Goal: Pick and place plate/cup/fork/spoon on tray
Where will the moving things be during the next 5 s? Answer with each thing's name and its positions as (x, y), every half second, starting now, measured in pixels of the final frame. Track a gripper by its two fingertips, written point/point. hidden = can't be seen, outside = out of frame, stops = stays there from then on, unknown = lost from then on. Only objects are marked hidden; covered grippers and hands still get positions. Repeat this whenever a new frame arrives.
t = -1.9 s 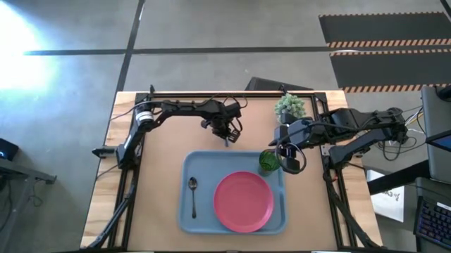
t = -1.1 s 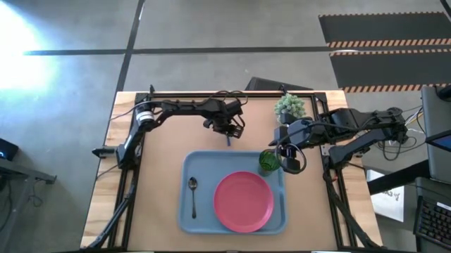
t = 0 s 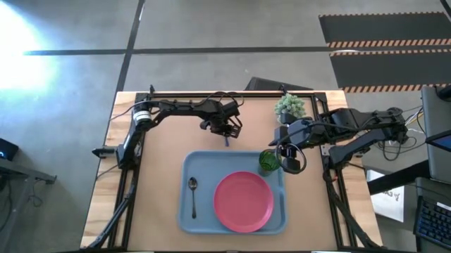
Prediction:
robot's left gripper: (222, 135)/(226, 137) (223, 140)/(223, 140) (222, 135)/(222, 135) (220, 109)/(220, 109) (221, 117)/(223, 119) (218, 121)/(224, 124) (220, 121)/(225, 124) (219, 126)/(225, 129) (214, 126)/(219, 128) (216, 123)/(221, 126) (213, 130)/(217, 134)

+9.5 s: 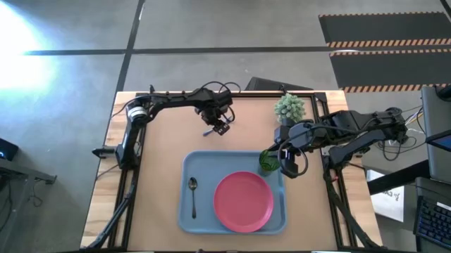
blue-handled fork: (219, 126) (219, 126) (219, 126) (212, 123) (205, 120) (197, 117) (200, 148) (211, 179) (213, 190) (209, 192) (209, 196)
robot's left gripper: (213, 125)/(218, 130) (212, 125)/(216, 130) (215, 128)/(219, 133) (215, 130)/(215, 130) (218, 123)/(218, 123) (195, 119)/(195, 119) (196, 152)/(196, 152) (210, 184)/(210, 184) (214, 193)/(214, 193) (207, 196)/(207, 196) (207, 201)/(207, 201)

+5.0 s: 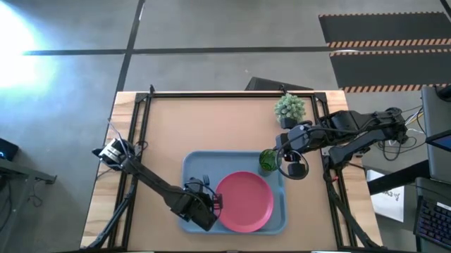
robot's left gripper: (207, 201)/(207, 201) (205, 201)/(205, 201) (206, 203)/(206, 203) (206, 203)/(206, 203) (207, 203)/(208, 203) (210, 197)/(212, 197) (197, 186)/(199, 186) (179, 173)/(181, 174) (173, 168)/(175, 168) (171, 168)/(173, 168) (171, 171)/(173, 172)
robot's right gripper: (274, 155)/(273, 151) (274, 155)/(273, 151) (274, 155)/(273, 151) (274, 155)/(273, 151) (274, 155)/(273, 151) (274, 155)/(273, 151) (276, 155)/(276, 151) (290, 161)/(290, 161) (288, 189)/(288, 189) (294, 202)/(294, 202) (295, 201)/(295, 201)

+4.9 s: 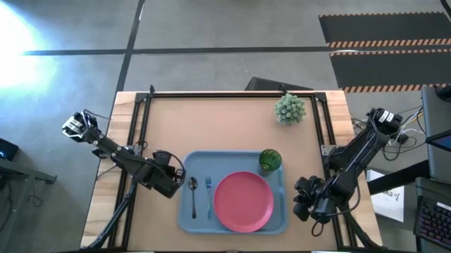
blue-handled fork: (209, 197) (209, 197) (209, 197) (209, 197) (209, 197) (209, 197) (209, 197) (209, 196) (212, 193) (215, 187) (216, 186)
blue tray: (233, 192) (233, 192) (233, 192) (233, 192) (233, 192) (233, 192) (233, 192) (233, 191) (235, 188) (239, 182) (240, 181)
pink plate: (243, 202) (243, 202) (243, 202) (243, 202) (243, 202) (243, 202) (243, 202) (244, 201) (246, 197) (249, 192) (250, 191)
green glass cup: (269, 162) (269, 162) (269, 162) (269, 162) (269, 162) (269, 162) (269, 162) (270, 161) (272, 159) (278, 155) (279, 155)
metal spoon: (193, 197) (193, 197) (193, 197) (193, 197) (193, 197) (193, 197) (193, 197) (194, 196) (196, 191) (201, 184) (202, 183)
robot's left gripper: (171, 171)/(173, 171) (170, 171)/(173, 171) (169, 171)/(171, 171) (167, 174)/(169, 175) (188, 210)/(189, 210) (193, 245)/(193, 245) (193, 244)/(193, 244) (198, 234)/(198, 234) (199, 229)/(199, 229) (202, 219)/(202, 219) (200, 221)/(200, 221)
robot's right gripper: (295, 202)/(295, 202) (291, 195)/(291, 195) (287, 190)/(287, 190) (287, 201)/(287, 201) (293, 199)/(293, 199) (292, 194)/(292, 194) (292, 193)/(292, 193) (292, 193)/(292, 193) (292, 193)/(292, 193) (292, 195)/(292, 195) (291, 206)/(291, 206)

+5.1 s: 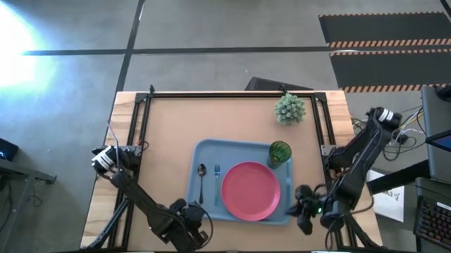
green glass cup: (279, 155) (279, 155) (279, 155) (279, 155) (279, 155) (279, 155) (279, 155) (278, 152) (277, 148) (275, 145) (275, 144)
robot's left gripper: (202, 220)/(202, 220) (201, 195)/(201, 195) (197, 190)/(197, 190) stops
robot's right gripper: (287, 213)/(287, 213) (283, 241)/(283, 241) (285, 229)/(285, 229) (284, 229)/(284, 229) (282, 225)/(282, 225) (282, 229)/(282, 229) (281, 231)/(281, 231) (284, 226)/(284, 226) (289, 218)/(289, 218) (291, 214)/(291, 214) (291, 213)/(291, 213)

